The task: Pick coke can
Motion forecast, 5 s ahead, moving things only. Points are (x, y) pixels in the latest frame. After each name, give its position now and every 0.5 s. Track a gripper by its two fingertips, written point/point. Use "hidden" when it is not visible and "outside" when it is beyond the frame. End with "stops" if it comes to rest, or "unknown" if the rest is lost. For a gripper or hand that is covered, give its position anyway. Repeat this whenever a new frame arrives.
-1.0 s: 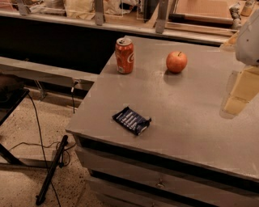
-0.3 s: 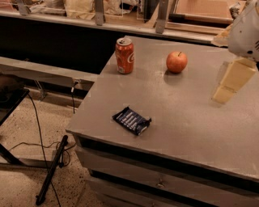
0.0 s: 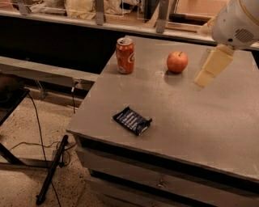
red coke can: (125, 56) (125, 56) (125, 56) (125, 56) (125, 56) (125, 56) (125, 56) (125, 56) (125, 56) (121, 56) (120, 50)
robot gripper: (198, 87)/(199, 32) (165, 70)/(175, 25) (148, 63)/(163, 22) (138, 60)/(156, 21) (129, 58)/(149, 20) (121, 58)/(142, 22) (116, 60)/(138, 28) (111, 61)/(131, 33) (108, 61)/(126, 37) (109, 56)/(121, 42) (110, 47)/(120, 36)

